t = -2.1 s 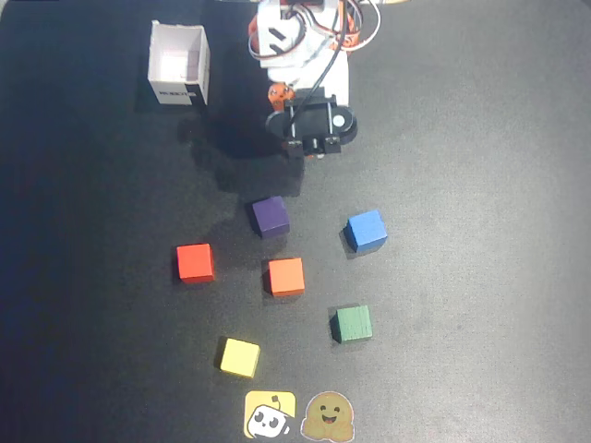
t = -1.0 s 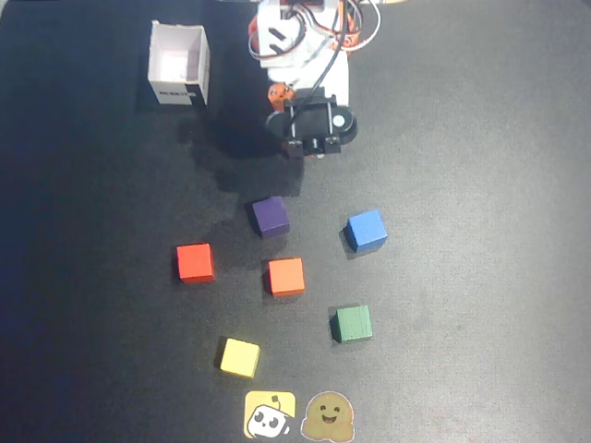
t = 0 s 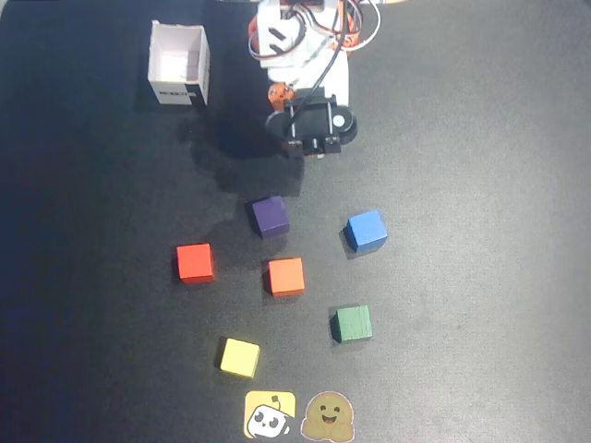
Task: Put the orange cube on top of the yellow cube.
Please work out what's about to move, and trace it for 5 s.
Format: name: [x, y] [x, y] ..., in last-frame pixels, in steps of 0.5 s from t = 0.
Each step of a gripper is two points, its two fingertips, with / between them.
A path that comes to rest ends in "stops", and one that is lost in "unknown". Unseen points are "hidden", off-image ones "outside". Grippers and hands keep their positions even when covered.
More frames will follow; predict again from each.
orange cube: [286, 277] [286, 277] [286, 277] [286, 277] [286, 277] [286, 277] hidden hidden hidden hidden [265, 265]
gripper: [314, 153]/[313, 153] [314, 153]/[313, 153] [314, 153]/[313, 153] [314, 156]/[313, 156] [316, 178]/[306, 177] [308, 227]/[287, 225] [307, 260]/[278, 255] [311, 272]/[277, 267] [309, 282]/[283, 278] [305, 281]/[286, 278] [278, 258]/[258, 252]

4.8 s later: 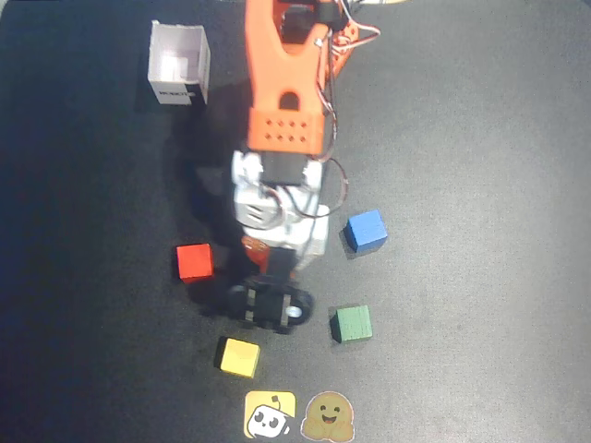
orange cube: [279, 270] [244, 257] [236, 291] [233, 314] [233, 331] [233, 345] [235, 351] stops
gripper: [293, 264]/[274, 259] [260, 264]/[240, 257] [251, 295]/[231, 287] [246, 327]/[226, 318] [245, 340]/[226, 331] [249, 353]/[230, 344] [248, 362]/[229, 353] [254, 363]/[234, 353] [253, 365]/[232, 355] [253, 368]/[220, 352] [258, 371]/[221, 352]

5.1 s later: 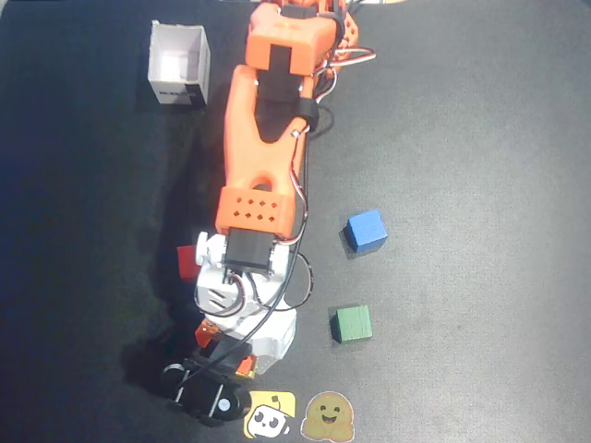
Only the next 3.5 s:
gripper: [258, 371]/[221, 351] [258, 373]/[221, 353] [261, 349]/[224, 332] [278, 285]/[267, 282] [286, 231]/[282, 231] [300, 198]/[297, 197] [304, 175]/[301, 174] [307, 154]/[305, 154]

